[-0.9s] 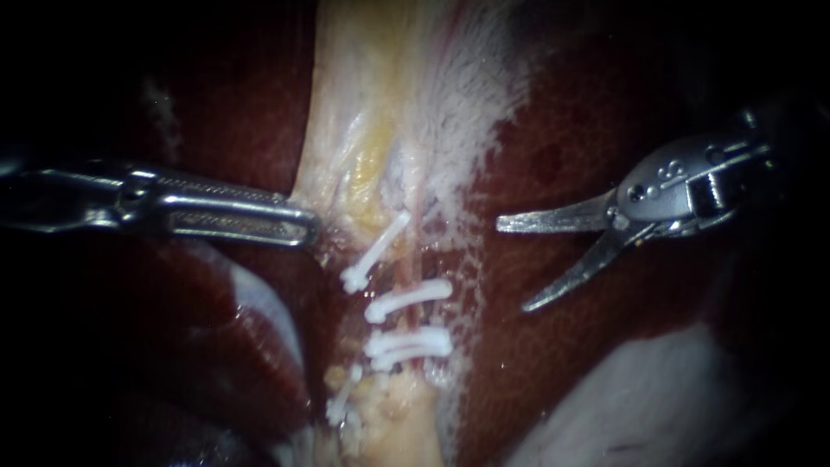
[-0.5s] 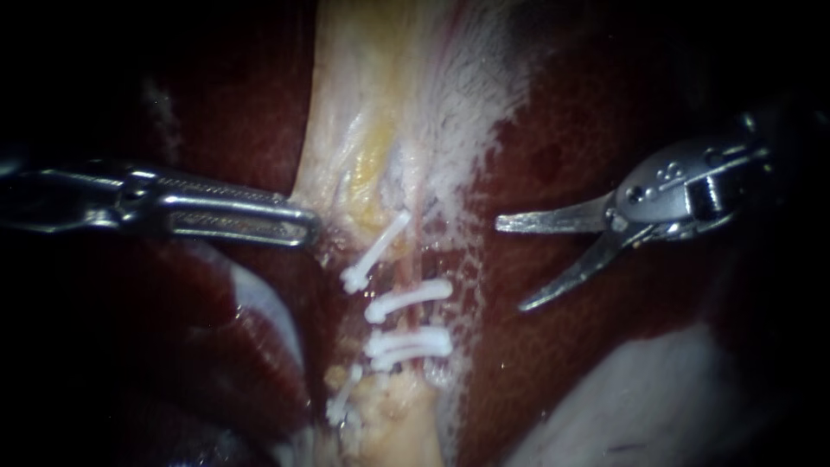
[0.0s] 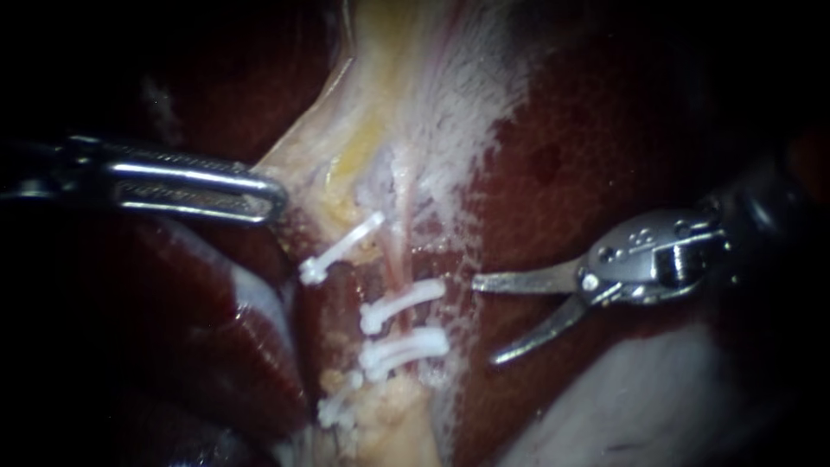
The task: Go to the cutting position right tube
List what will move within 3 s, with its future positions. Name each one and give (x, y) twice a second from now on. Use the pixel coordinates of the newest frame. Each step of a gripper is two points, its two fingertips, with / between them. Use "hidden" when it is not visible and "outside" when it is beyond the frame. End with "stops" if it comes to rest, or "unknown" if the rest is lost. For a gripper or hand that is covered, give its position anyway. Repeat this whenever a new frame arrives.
white surgical clip: (341, 249) (328, 255) (325, 257) (328, 257) stops
left gripper: (283, 193)/(278, 214) (268, 196)/(263, 216) (264, 197)/(259, 217) (268, 197)/(263, 218) (271, 197)/(266, 218) stops
right gripper: (473, 282)/(493, 361) (455, 301)/(472, 374) (435, 311)/(445, 378) (414, 316)/(413, 376) (393, 324)/(388, 365) (372, 331)/(364, 358) (368, 332)/(361, 358)

